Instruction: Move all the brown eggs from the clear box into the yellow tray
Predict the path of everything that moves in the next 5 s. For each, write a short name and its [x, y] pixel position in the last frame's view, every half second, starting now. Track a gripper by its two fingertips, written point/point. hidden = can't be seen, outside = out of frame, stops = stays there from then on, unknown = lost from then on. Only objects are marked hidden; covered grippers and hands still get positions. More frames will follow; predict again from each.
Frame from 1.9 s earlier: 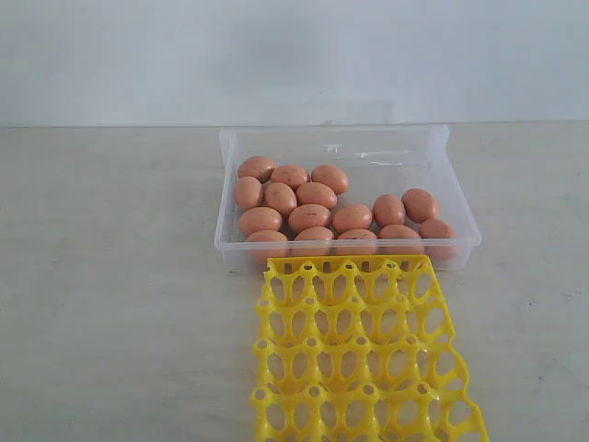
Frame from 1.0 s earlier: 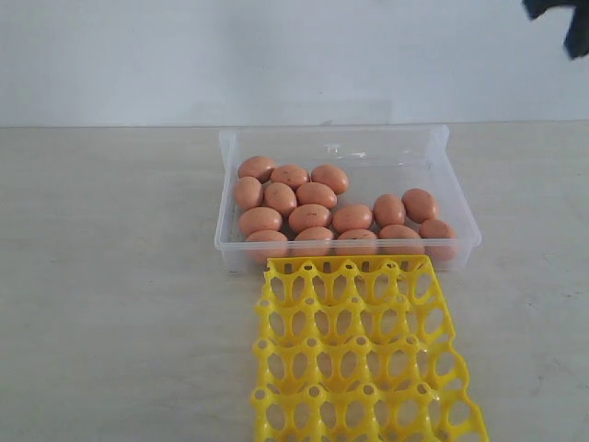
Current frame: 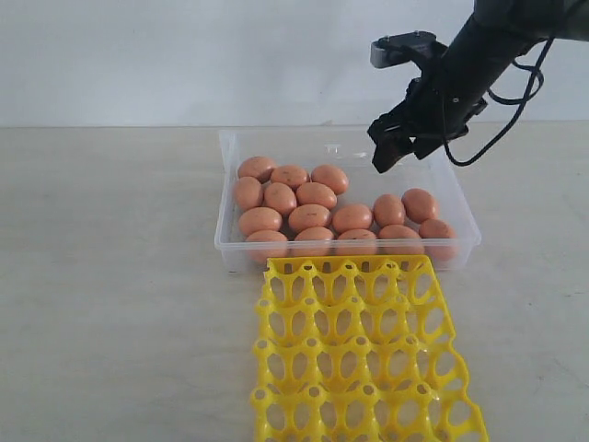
brown egg: [388, 211] [388, 211] [387, 212] [386, 214] [387, 210] [380, 138] [339, 95] [268, 232] [273, 265] [275, 262] [279, 269]
brown egg: [419, 205] [419, 205] [421, 205] [425, 205] [428, 204] [422, 203] [408, 200] [403, 199] [425, 209] stops
robot's right gripper: [376, 165]/[411, 154] [381, 177]/[410, 174] [363, 183]/[389, 173] [368, 222]/[394, 213] [367, 224]/[392, 215] [356, 138]/[384, 131] [254, 168]/[288, 151] [243, 251]/[275, 233] [256, 286]/[284, 262] [253, 283]/[281, 258] [264, 283]/[292, 260]

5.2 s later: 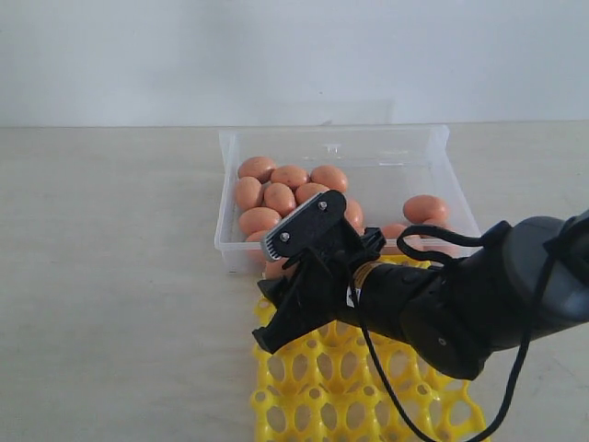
brown egg: [346, 216] [346, 216] [346, 216] [346, 216] [346, 216] [346, 217] [343, 217] [341, 217] hidden hidden [330, 237]
robot's right gripper: [264, 288]/[295, 261] [251, 269]/[288, 238] [256, 163]/[297, 148] [322, 133]/[345, 125] [325, 213]/[367, 204] [322, 211]/[359, 208] [325, 212]/[355, 209] [325, 214]/[353, 211] [323, 169]/[352, 167] [268, 85]/[302, 73] [312, 251]/[346, 235]

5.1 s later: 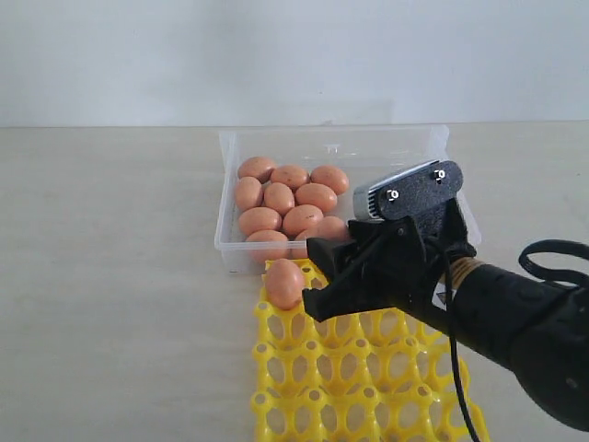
brown egg: [330, 237] [330, 252] [329, 262] [326, 262] [323, 267] hidden [323, 280] stops
robot's right gripper: [311, 248]/[345, 232] [309, 266]/[342, 251] [311, 274]/[343, 257] [313, 282]/[344, 264] [302, 271]/[333, 254] [300, 281]/[339, 257] [368, 161]/[373, 160] [409, 124]/[411, 124] [379, 76]/[381, 76] [411, 89]/[412, 90] outside

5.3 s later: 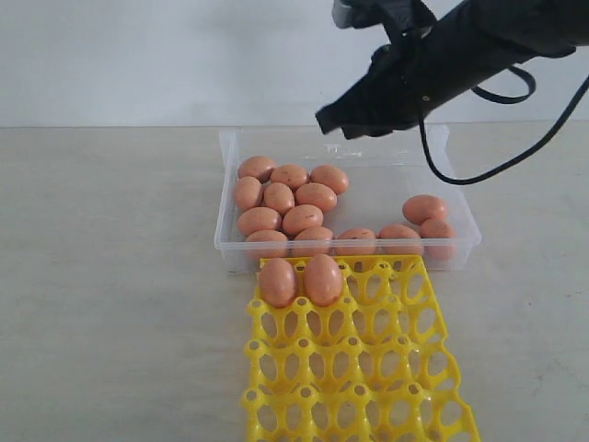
brown egg: [316, 197] [316, 197] [316, 197] [315, 197] [315, 199] [314, 200] hidden hidden hidden [380, 243] [369, 258]
brown egg: [303, 220] [303, 220] [303, 220] [302, 220] [296, 222] [291, 223] stops
brown egg: [329, 180] [329, 180] [329, 180] [329, 180] hidden hidden [326, 182] [325, 183] [332, 185] [348, 192] [373, 208]
robot's right gripper: [346, 125]/[347, 125] [397, 169]/[397, 168] [319, 185]/[326, 145] [302, 188]/[311, 160] [307, 213]/[316, 186] [308, 215]/[316, 190] [309, 106]/[339, 96] outside [352, 160]/[392, 154] [348, 263]/[383, 254] [344, 274]/[378, 264]

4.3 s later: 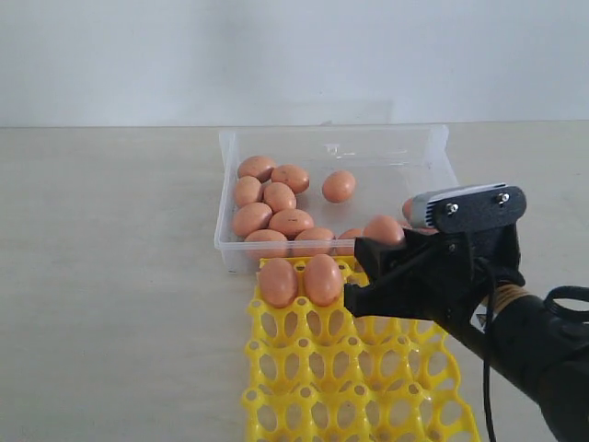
brown egg: [384, 237] [374, 252] [365, 265] [365, 271] [365, 277] stops
brown egg: [291, 223] [291, 223] [291, 223] [291, 223] [291, 223] [291, 223] [291, 223] [291, 223] [291, 221] [292, 220] [333, 172]
brown egg: [339, 186] [363, 202] [383, 215] stops
robot's right gripper: [359, 246]/[395, 237] [343, 268]/[377, 259] [344, 277]/[378, 266] [341, 276]/[379, 262] [424, 101]/[478, 99] [414, 17]/[416, 17] [298, 220]/[308, 170] [291, 216]/[295, 193] [290, 235]/[295, 202] [293, 245]/[296, 217] [278, 187]/[301, 171]

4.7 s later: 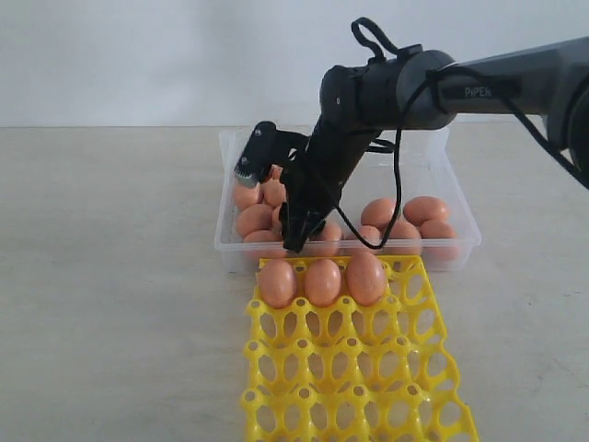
brown egg: [292, 219] [361, 140] [431, 62] [433, 113] [419, 197] [410, 251] [409, 262] [408, 273] [408, 280] stops
brown egg: [323, 239] [315, 240] [308, 241] stops
robot's right gripper: [290, 239]/[298, 213] [400, 131]/[436, 125] [402, 1]/outside [406, 255]/[441, 245] [383, 262]/[415, 251] [388, 261]/[420, 250] [388, 271]/[420, 258] [387, 285]/[423, 266] [400, 185]/[444, 173] [416, 157]/[417, 157] [328, 148]/[335, 142]

